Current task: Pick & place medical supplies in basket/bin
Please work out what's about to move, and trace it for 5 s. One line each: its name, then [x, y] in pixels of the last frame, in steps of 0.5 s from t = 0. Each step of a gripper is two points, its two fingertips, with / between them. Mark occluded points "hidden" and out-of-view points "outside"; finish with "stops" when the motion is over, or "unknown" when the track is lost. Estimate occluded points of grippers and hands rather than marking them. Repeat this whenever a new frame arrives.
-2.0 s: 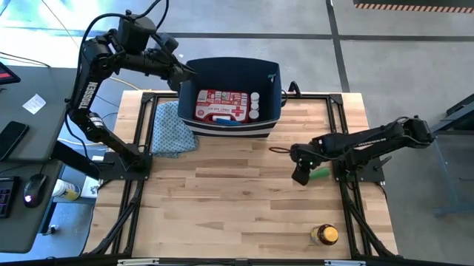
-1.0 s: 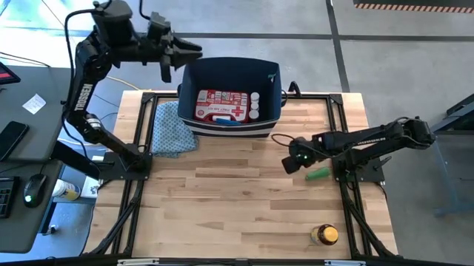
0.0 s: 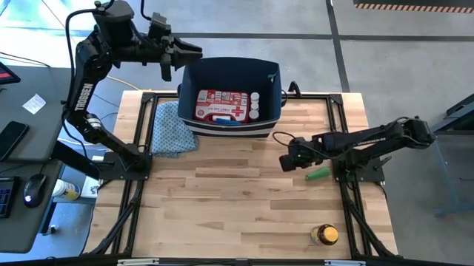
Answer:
green tube: [318, 174] [318, 174] [318, 174] [318, 174] hidden hidden hidden [320, 175] [318, 176] [303, 165] [270, 134]
robot's left gripper: [202, 50]/[203, 56] [201, 54]/[203, 58] [206, 66]/[209, 70] [209, 73]/[211, 77] [208, 75]/[210, 79] [208, 75]/[210, 79] [209, 75]/[211, 79] [209, 75]/[211, 79] [210, 69]/[212, 73] [213, 61]/[214, 66] [213, 61]/[214, 66]
robot's right gripper: [284, 168]/[292, 166] [294, 175]/[300, 170] [303, 174]/[307, 167] [306, 175]/[308, 166] [310, 182]/[312, 170] [317, 184]/[318, 172] [313, 182]/[315, 172] [312, 181]/[314, 172] [311, 184]/[313, 177] [299, 179]/[301, 174] [268, 158]/[269, 153]

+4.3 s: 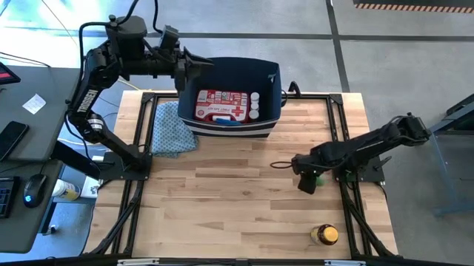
green tube: [316, 177] [283, 147] [251, 116] [224, 93] [220, 98] hidden hidden hidden hidden hidden hidden
robot's left gripper: [212, 62]/[214, 66] [213, 61]/[214, 66] [205, 49]/[208, 55] [181, 32]/[185, 37] [175, 34]/[178, 39] [175, 43]/[179, 48] [175, 40]/[179, 45] [175, 39]/[179, 44] [175, 40]/[178, 44] [171, 55]/[174, 58] [172, 55]/[175, 59]
robot's right gripper: [304, 180]/[306, 175] [288, 172]/[289, 168] [249, 114]/[251, 109] [215, 92]/[218, 88] [215, 117]/[217, 114] [219, 119]/[221, 117] [216, 122]/[219, 118] [216, 113]/[221, 107] [231, 115]/[236, 106] [263, 135]/[267, 126] [294, 192]/[296, 182]

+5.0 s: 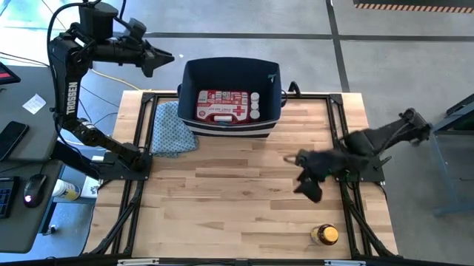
brown bottle with yellow cap: [324, 235] [324, 235] [324, 235] [324, 235] [324, 235] [324, 235] [325, 235] [325, 233] [326, 232] [281, 160] [250, 105]
robot's left gripper: [172, 55]/[175, 59] [173, 63]/[174, 67] [167, 71]/[169, 74] [163, 66]/[167, 68] [163, 66]/[167, 67] [163, 65]/[167, 67] [163, 66]/[167, 68] [163, 66]/[167, 68] [163, 66]/[167, 68] [164, 55]/[168, 57] [174, 32]/[178, 36]
robot's right gripper: [294, 192]/[296, 182] [304, 234]/[305, 222] [333, 236]/[331, 221] [336, 240]/[330, 224] [333, 244]/[327, 225] [336, 244]/[332, 225] [332, 245]/[329, 226] [332, 244]/[329, 228] [332, 238]/[330, 225] [297, 189]/[298, 176] [249, 95]/[255, 84]

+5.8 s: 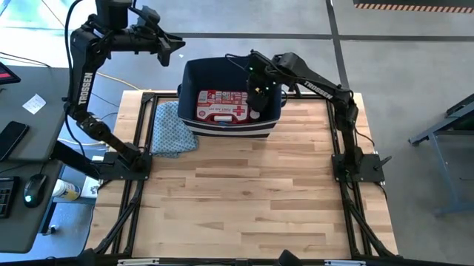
brown bottle with yellow cap: [254, 95] hidden hidden hidden hidden [258, 113] stops
robot's left gripper: [182, 39]/[186, 44] [183, 40]/[187, 44] [183, 42]/[187, 47] [183, 42]/[187, 47] [183, 42]/[187, 47] [183, 44]/[186, 48] [183, 44]/[186, 49] [183, 44]/[186, 49] [183, 43]/[186, 49] [185, 51]/[187, 56] [170, 62]/[171, 64]
robot's right gripper: [257, 99]/[263, 91] [258, 113]/[263, 105] [255, 119]/[259, 112] [254, 119]/[259, 111] [255, 117]/[261, 110] [253, 119]/[261, 113] [253, 120]/[261, 114] [252, 121]/[261, 113] [252, 119]/[261, 112] [254, 103]/[260, 97] [263, 98]/[264, 98]

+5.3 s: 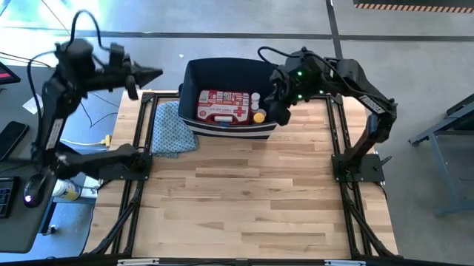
robot's left gripper: [164, 70]/[164, 71] [143, 89]/[144, 90] [161, 85]/[161, 86] [163, 84]/[164, 84] [163, 92]/[163, 92] [159, 96]/[160, 96] [154, 93]/[154, 94] [176, 95]/[177, 95] [182, 104]/[183, 105] [187, 116]/[187, 116] [178, 121]/[178, 121]
robot's right gripper: [265, 102]/[265, 102] [267, 105]/[267, 105] [286, 84]/[286, 84] [287, 90]/[287, 90] [311, 111]/[311, 111] [329, 121]/[329, 121] [329, 122]/[329, 122] [328, 121]/[328, 121] [328, 124]/[328, 124] stops

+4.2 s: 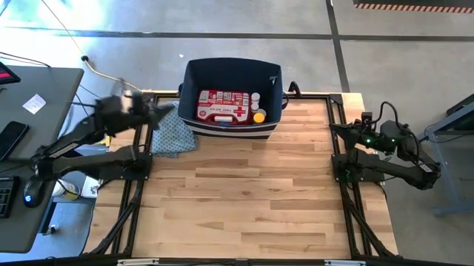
robot's left gripper: [176, 105]/[176, 105] [181, 114]/[182, 115] [180, 124]/[180, 124] [187, 138]/[187, 138] [189, 146]/[189, 146] [190, 151]/[191, 151] [190, 149]/[191, 153] [190, 150]/[191, 154] [190, 164]/[189, 168] stops
robot's right gripper: [328, 125]/[328, 125] [328, 126]/[328, 126] [326, 129]/[326, 129] [309, 134]/[309, 134] [298, 138]/[298, 138] [300, 143]/[300, 143] stops

